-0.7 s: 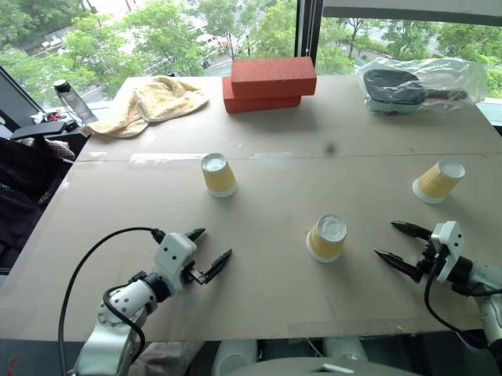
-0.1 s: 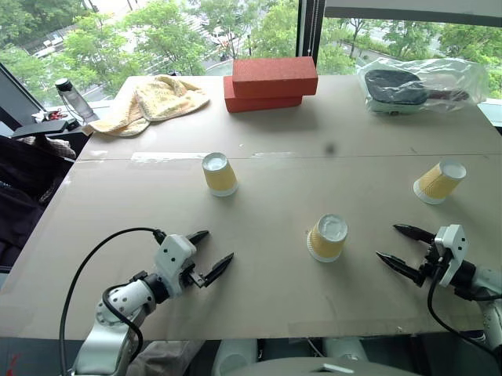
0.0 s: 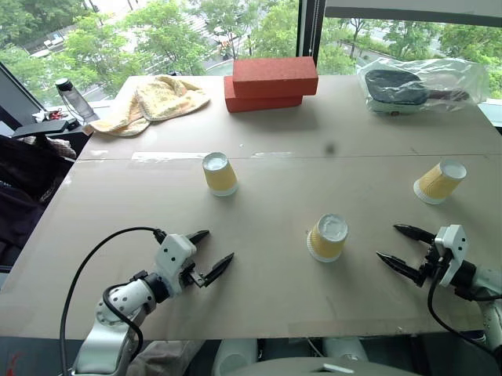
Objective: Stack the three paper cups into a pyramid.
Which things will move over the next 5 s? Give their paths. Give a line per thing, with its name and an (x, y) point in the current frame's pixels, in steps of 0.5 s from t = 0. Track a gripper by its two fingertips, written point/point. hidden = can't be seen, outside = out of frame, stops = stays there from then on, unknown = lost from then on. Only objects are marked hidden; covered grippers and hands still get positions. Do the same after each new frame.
yellow paper cup: (326, 238) (325, 237) (324, 235) (314, 227) (307, 222) stops
yellow paper cup: (439, 182) (439, 182) (439, 182) (439, 182) (439, 182) (441, 182) (445, 181) (438, 183) (389, 197) (349, 225) (349, 225)
left gripper: (209, 231)/(235, 252) (221, 220)/(238, 253) (231, 210)/(241, 254) (233, 206)/(242, 250) (250, 179)/(262, 223) (281, 148)/(294, 190) (290, 151)/(303, 191) (291, 159)/(303, 197) (267, 187)/(275, 228) (260, 209)/(263, 255) (242, 189)/(255, 225)
right gripper: (393, 225)/(376, 251) (360, 216)/(345, 247) (332, 209)/(320, 241) (322, 203)/(311, 232) (346, 184)/(327, 215) (404, 167)/(379, 190) (434, 164)/(417, 175) (449, 163)/(436, 165) (402, 170)/(380, 185) (352, 196)/(339, 219) (359, 188)/(346, 218)

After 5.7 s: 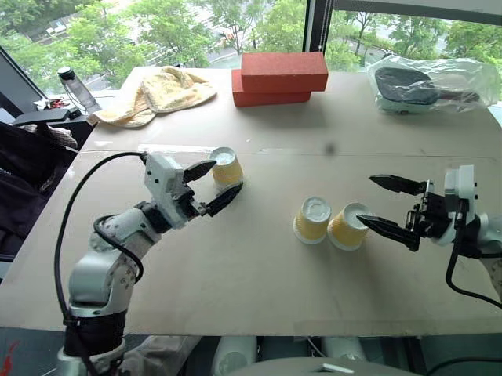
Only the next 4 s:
yellow paper cup: (227, 169) (227, 169) (229, 169) (243, 156) (329, 175) (347, 193) (347, 197) stops
left gripper: (217, 161)/(243, 182) (209, 150)/(239, 164) (220, 149)/(246, 160) (236, 138)/(260, 146) (337, 147)/(351, 177) (355, 164)/(369, 198) (360, 168)/(372, 208) (307, 111)/(328, 147) (259, 137)/(281, 164)
right gripper: (369, 178)/(356, 216) (369, 175)/(356, 211) (373, 172)/(360, 208) (373, 170)/(360, 208) (402, 183)/(386, 217) (410, 192)/(391, 226) (409, 191)/(391, 226) (406, 200)/(387, 233) (407, 204)/(387, 233)

